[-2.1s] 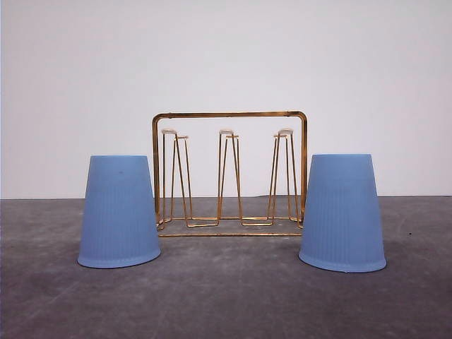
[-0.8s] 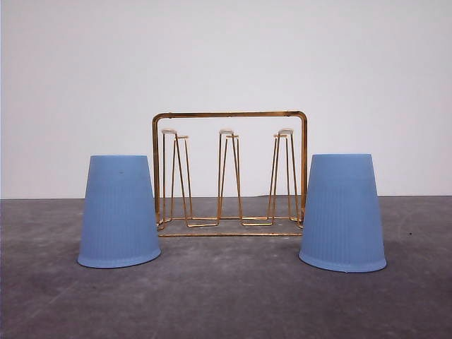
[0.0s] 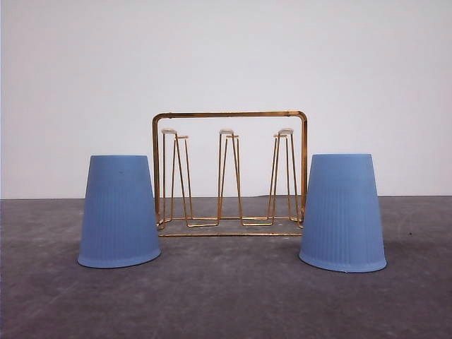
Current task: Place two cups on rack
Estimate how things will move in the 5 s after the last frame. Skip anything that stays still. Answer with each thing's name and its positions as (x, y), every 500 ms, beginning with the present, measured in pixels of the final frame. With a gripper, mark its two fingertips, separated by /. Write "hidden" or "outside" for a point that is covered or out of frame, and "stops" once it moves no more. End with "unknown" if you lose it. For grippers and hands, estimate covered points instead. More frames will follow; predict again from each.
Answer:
blue plastic cup: (119, 211) (119, 211) (119, 211) (119, 211) (119, 211) (117, 203) (119, 143) (146, 72) (159, 102) (165, 142) (168, 168)
robot's left gripper: outside (10, 87)/(10, 87) outside/(44, 89) (69, 113)/(112, 83) (114, 177)/(160, 165) (124, 198)/(152, 193) (131, 137)/(158, 130) (152, 54)/(177, 43) (169, 103)/(193, 97) (167, 126)/(199, 121) (164, 115)/(196, 109)
robot's right gripper: outside (428, 73)/(428, 73) (410, 76)/outside (410, 76)/outside (410, 76)/outside (408, 73)/outside (407, 72)/outside (407, 72)/outside (407, 72)/outside (407, 72)/outside (401, 69)/(448, 85)

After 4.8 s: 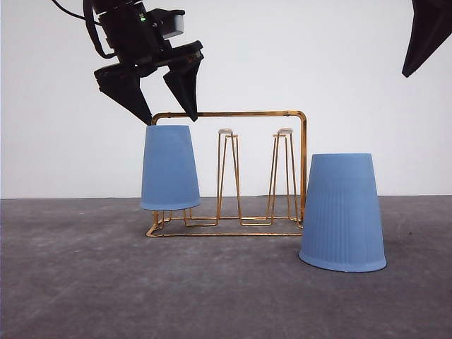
blue plastic cup: (343, 213) (343, 213) (343, 213) (343, 212) (337, 186) (314, 100) (301, 97) (290, 117) (287, 154) (289, 166) (287, 167)
robot's left gripper: (167, 126)/(199, 121) (130, 42)/(163, 34) (51, 82)/(90, 82) (15, 141)/(57, 139) (18, 144)/(61, 141) (23, 143)/(65, 139) (24, 142)/(66, 139) (24, 142)/(66, 139) (24, 142)/(66, 139) (24, 142)/(66, 139) (5, 142)/(49, 134)
robot's right gripper: (407, 72)/outside (378, 62)/(422, 83) (311, 117)/(353, 137) (302, 178)/(345, 191) (311, 185)/(333, 191) (285, 48)/(304, 57) (273, 53)/(291, 62) (268, 99)/(285, 104) (258, 130)/(288, 137) (257, 119)/(293, 127) (300, 46)/(338, 57)

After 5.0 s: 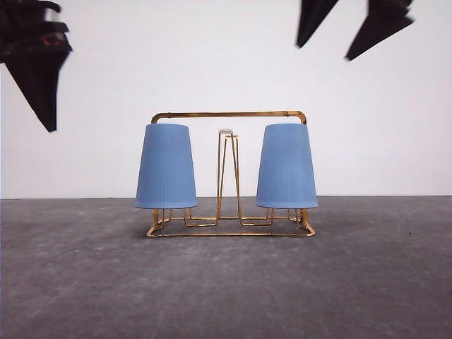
robot's left gripper: (5, 142)/(49, 134) outside/(7, 105) outside outside outside outside outside stops
robot's right gripper: (300, 46)/(338, 57) (416, 65)/outside outside outside outside outside outside outside outside outside outside

